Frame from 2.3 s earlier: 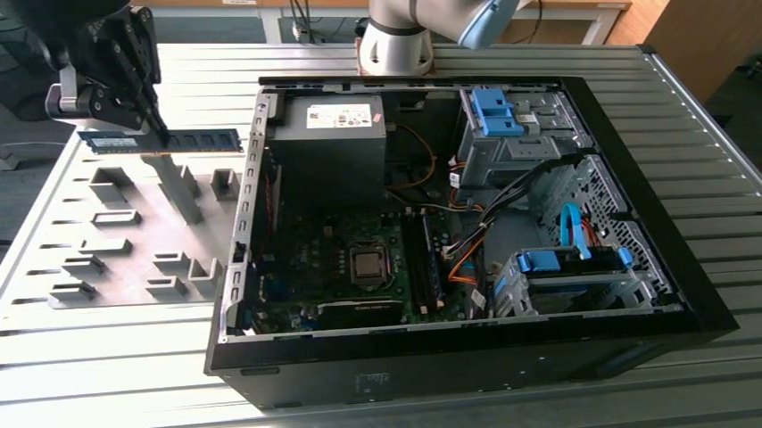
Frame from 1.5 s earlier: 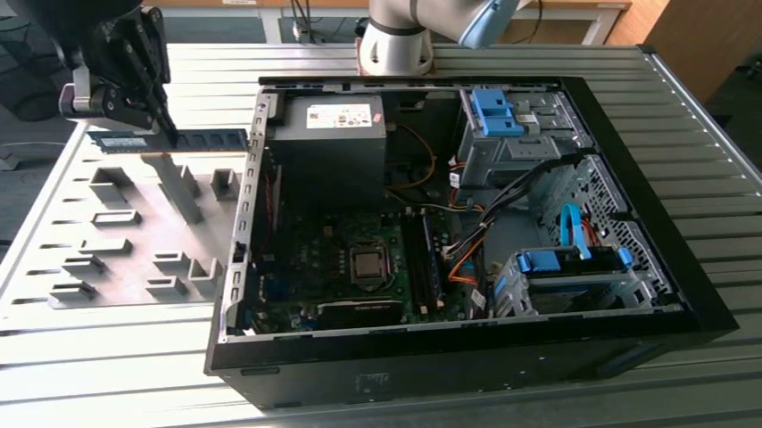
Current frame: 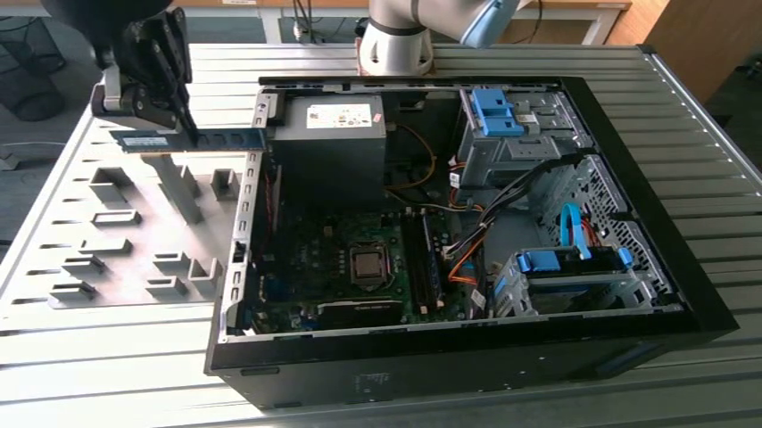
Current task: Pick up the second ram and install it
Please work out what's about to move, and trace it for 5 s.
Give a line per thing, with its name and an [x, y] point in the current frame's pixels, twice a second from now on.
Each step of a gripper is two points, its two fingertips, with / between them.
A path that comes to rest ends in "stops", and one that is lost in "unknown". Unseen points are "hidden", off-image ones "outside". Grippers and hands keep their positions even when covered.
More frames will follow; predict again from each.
blue RAM stick: [188, 140] [198, 140] [208, 140] [216, 139] [226, 139] [236, 139] [249, 139] [263, 138] [274, 138] [282, 138] [294, 137]
gripper: [188, 151]/[187, 154] [196, 150]/[195, 154] [204, 150]/[203, 154] [211, 150]/[210, 153] [220, 150]/[219, 153] [233, 149]/[232, 153] [246, 149]/[245, 152] [258, 148]/[257, 152] [268, 148]/[268, 151] [279, 148]/[278, 151] [288, 147]/[288, 151]

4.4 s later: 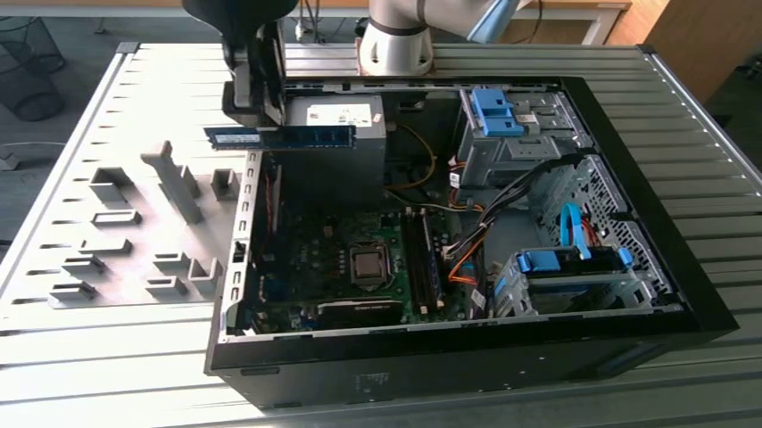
blue RAM stick: [280, 138] [292, 137] [302, 137] [312, 137] [319, 137] [327, 137] [336, 136] [345, 136] [357, 136] [368, 135] [377, 134]
gripper: [276, 148]/[276, 151] [286, 147]/[286, 151] [296, 147]/[296, 150] [306, 147]/[305, 150] [315, 146]/[314, 150] [323, 146]/[323, 149] [332, 146]/[331, 149] [340, 146]/[340, 149] [350, 145]/[350, 148] [360, 145]/[361, 148] [370, 145]/[370, 148]

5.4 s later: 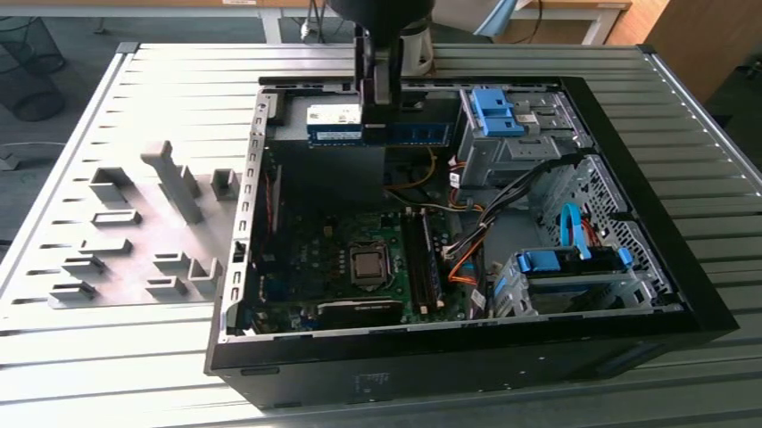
blue RAM stick: [380, 134] [381, 134] [381, 134] [381, 134] [381, 137] [382, 139] [382, 141] [382, 143] [382, 146] stops

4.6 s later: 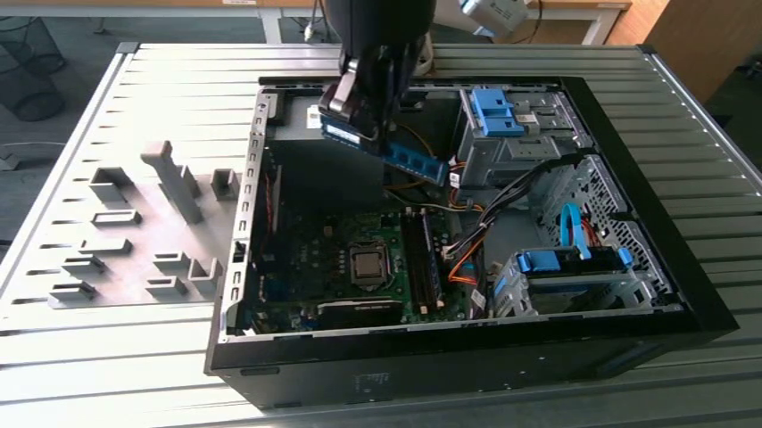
blue RAM stick: [382, 150] [382, 151] [382, 152] [381, 154] [381, 156] [380, 158] [380, 161] [379, 164] stops
gripper: [374, 156]/[372, 158] [374, 157]/[372, 160] [374, 157]/[372, 160] [374, 158]/[372, 161] [374, 160]/[372, 163] [375, 163]/[371, 165] [375, 166]/[371, 168] [375, 168]/[371, 170] stops

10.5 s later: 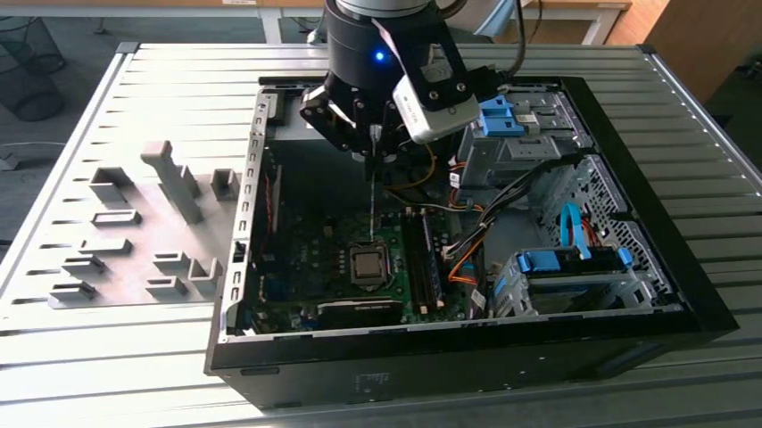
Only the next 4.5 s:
blue RAM stick: [373, 177] [374, 178] [378, 181] [385, 187] [393, 193] [400, 199] stops
gripper: [375, 182]/[371, 182] [375, 182]/[371, 182] [381, 183]/[377, 183] [393, 189]/[389, 189] [395, 194]/[391, 194] [400, 197]/[396, 197] stops

